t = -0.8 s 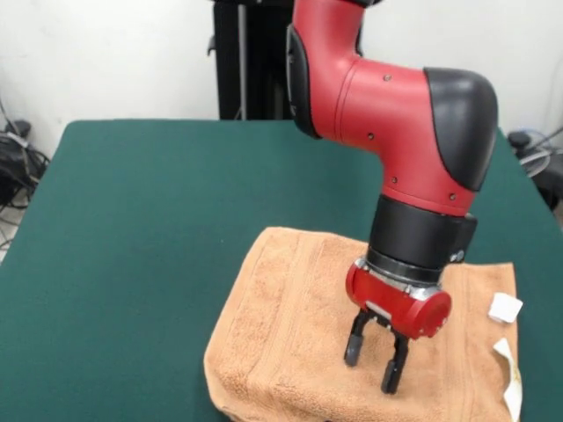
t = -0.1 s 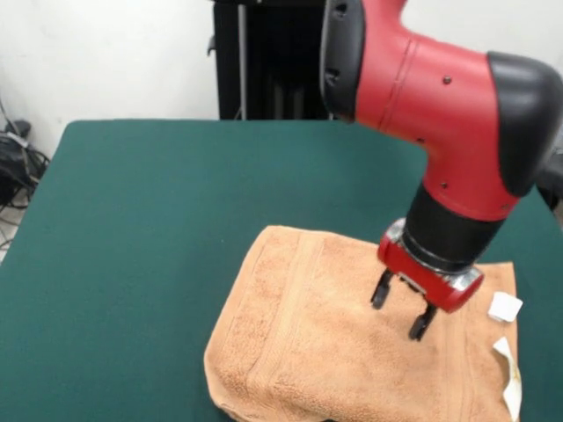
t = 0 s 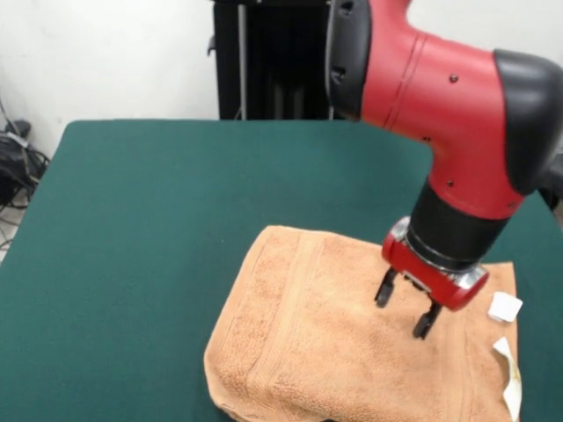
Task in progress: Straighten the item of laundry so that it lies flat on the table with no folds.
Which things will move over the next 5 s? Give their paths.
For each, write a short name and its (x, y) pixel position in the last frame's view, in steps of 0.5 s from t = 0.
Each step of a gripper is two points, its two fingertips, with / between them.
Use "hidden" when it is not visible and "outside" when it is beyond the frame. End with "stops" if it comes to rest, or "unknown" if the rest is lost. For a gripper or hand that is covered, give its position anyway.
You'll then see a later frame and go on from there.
orange towel: (370, 336) (370, 336) (370, 336) (370, 336) (370, 336) (370, 336) (370, 336) (370, 336) (370, 336) (362, 324) (356, 316)
robot gripper: (379, 305)/(419, 337) (378, 283)/(416, 314) (364, 294)/(400, 325) (352, 309)/(386, 339) (351, 314)/(385, 343) (350, 313)/(383, 343) (350, 313)/(380, 341) (351, 311)/(381, 338) (358, 303)/(393, 326) (339, 271)/(372, 292) (325, 252)/(358, 269)

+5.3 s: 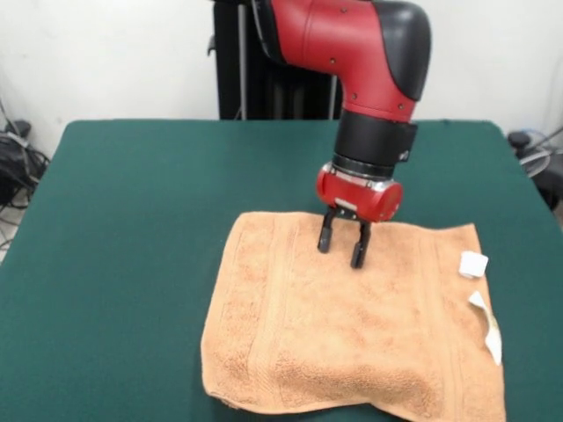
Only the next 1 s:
orange towel: (354, 315) (351, 310) (348, 305)
robot gripper: (323, 251)/(356, 267) (321, 246)/(354, 261) (318, 240)/(350, 254)

